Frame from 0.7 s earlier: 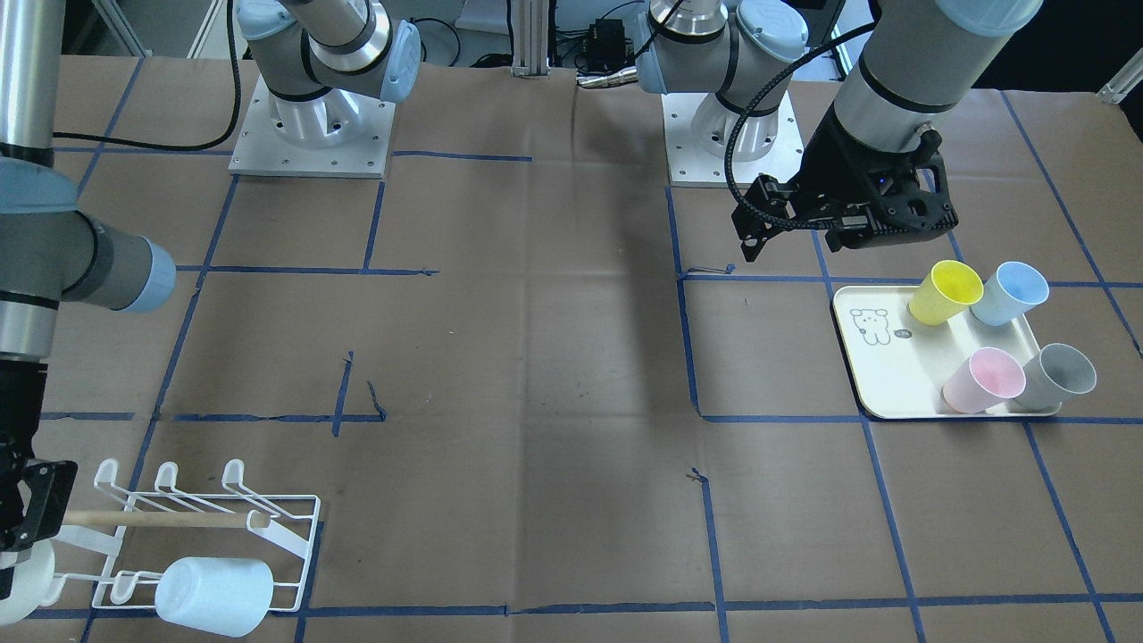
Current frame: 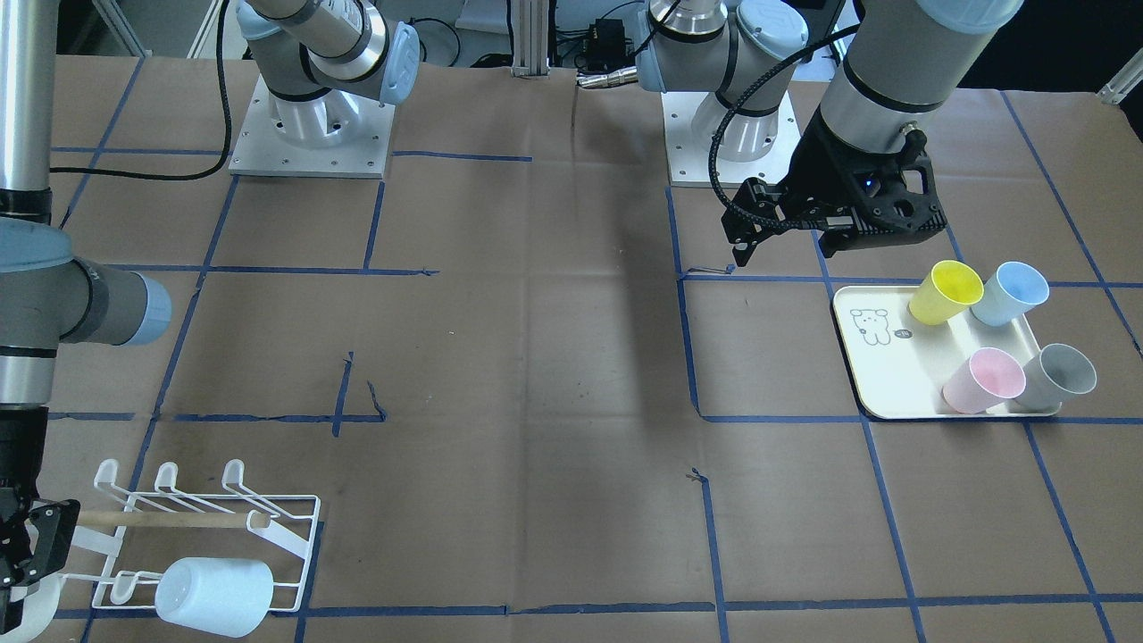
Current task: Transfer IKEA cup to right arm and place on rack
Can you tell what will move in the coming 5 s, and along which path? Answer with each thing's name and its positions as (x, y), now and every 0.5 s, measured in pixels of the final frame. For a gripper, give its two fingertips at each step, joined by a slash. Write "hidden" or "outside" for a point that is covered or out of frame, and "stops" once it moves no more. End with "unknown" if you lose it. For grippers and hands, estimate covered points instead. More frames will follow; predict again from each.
white cup: (20, 606) (40, 598) (61, 591) (73, 586) stops
robot's right gripper: outside (35, 616)/outside (57, 601)/outside (77, 575)/outside (131, 488)/(31, 492) (211, 384)/(120, 386) (291, 264)/(204, 262) (325, 227)/(238, 224) (326, 219)/(238, 214) (336, 216)/(247, 211) (334, 215)/(246, 210)

